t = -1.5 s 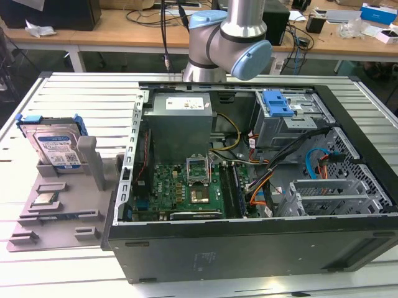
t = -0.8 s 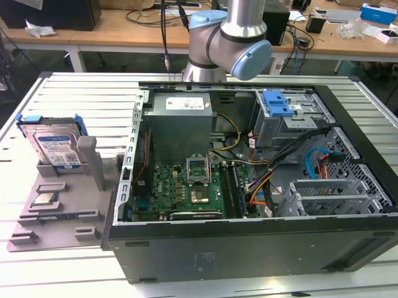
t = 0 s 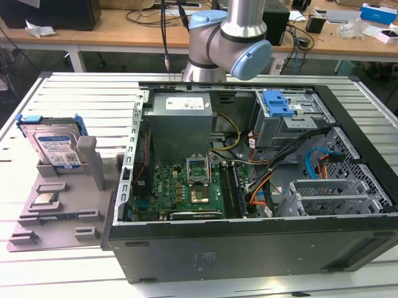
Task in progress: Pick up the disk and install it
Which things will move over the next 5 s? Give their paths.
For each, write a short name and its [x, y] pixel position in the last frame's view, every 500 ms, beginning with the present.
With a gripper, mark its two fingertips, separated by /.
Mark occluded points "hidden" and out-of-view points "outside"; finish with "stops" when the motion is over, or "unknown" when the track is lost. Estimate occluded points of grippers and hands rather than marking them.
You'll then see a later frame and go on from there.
gripper: [9, 100]/[9, 100] [9, 100]/[9, 100] [9, 100]/[9, 100] [10, 100]/[10, 100] [10, 100]/[10, 100] [11, 99]/[11, 100] [11, 99]/[11, 100] [11, 99]/[11, 100] [11, 99]/[11, 100] [15, 95]/[7, 104] [17, 92]/[5, 106]

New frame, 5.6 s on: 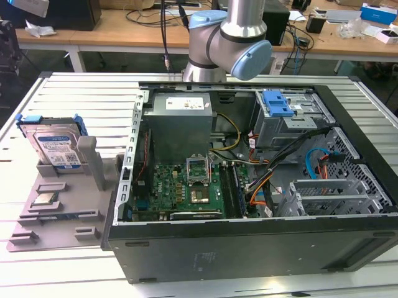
gripper: [16, 92]/[6, 106] [16, 92]/[6, 106] [20, 91]/[10, 105] [23, 97]/[14, 111] [26, 101]/[18, 115] [31, 106]/[24, 120] [38, 112]/[31, 126] [42, 115]/[37, 128] [45, 119]/[39, 132] [48, 123]/[43, 137] [50, 127]/[46, 141]

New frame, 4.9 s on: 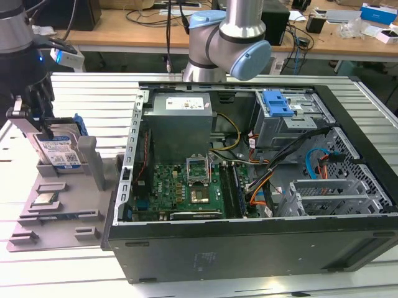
hard disk in blue caddy: [56, 145] [56, 145] [56, 145] [56, 145] [57, 144] [57, 143] [57, 143] [56, 141] [55, 139] [54, 137] [52, 133]
gripper: [50, 127]/[45, 140] [51, 129]/[47, 142] [54, 129]/[49, 142] [52, 129]/[48, 143] [52, 129]/[48, 142] [52, 131]/[49, 141] [52, 131]/[49, 141] [52, 131]/[49, 141] [51, 131]/[48, 140] [49, 125]/[45, 135] [46, 119]/[42, 128]

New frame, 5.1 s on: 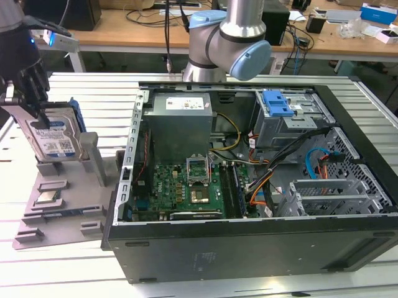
hard disk in blue caddy: [52, 132] [48, 125] [45, 117] [42, 107] [37, 96] [32, 83] [27, 68] [23, 55] [22, 53] [26, 52] [35, 52]
gripper: [45, 117]/[41, 127] [42, 111]/[38, 121] [39, 103]/[35, 112] [35, 91]/[30, 100] [29, 79]/[24, 88] [22, 65]/[17, 74] [14, 46]/[8, 55] [7, 32]/[0, 40] [6, 31]/outside [8, 31]/[2, 39] [20, 31]/[14, 39]

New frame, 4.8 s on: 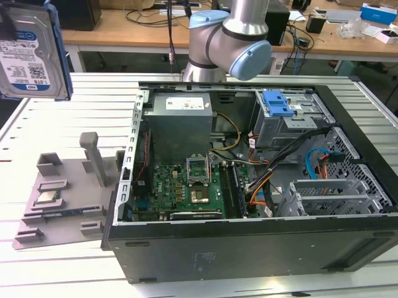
hard disk in blue caddy: [29, 52] [42, 52] [55, 52] [73, 52] [99, 52] [122, 52] [144, 52] [167, 52] [189, 52] [210, 51] [221, 51]
gripper: [14, 31]/[8, 39] [29, 31]/[24, 39] [49, 31]/[45, 39] [67, 32]/[63, 40] [88, 32]/[85, 40] [113, 32]/[112, 40] [134, 32]/[133, 40] [153, 33]/[154, 40] [181, 33]/[183, 41] [205, 34]/[208, 41] [220, 34]/[224, 42]

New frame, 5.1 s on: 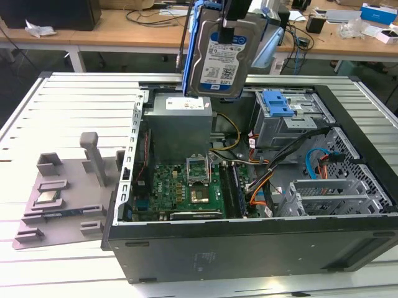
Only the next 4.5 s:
hard disk in blue caddy: [223, 52] [224, 56] [226, 61] [229, 71] [233, 82] [236, 95] [240, 108] [244, 123] [247, 134] [257, 136]
gripper: [220, 35]/[224, 42] [222, 38]/[225, 46] [223, 43]/[227, 51] [225, 50]/[230, 59] [228, 60]/[233, 71] [234, 78]/[239, 90] [237, 90]/[243, 104] [241, 103]/[248, 119] [244, 116]/[251, 133] [252, 117]/[258, 134]

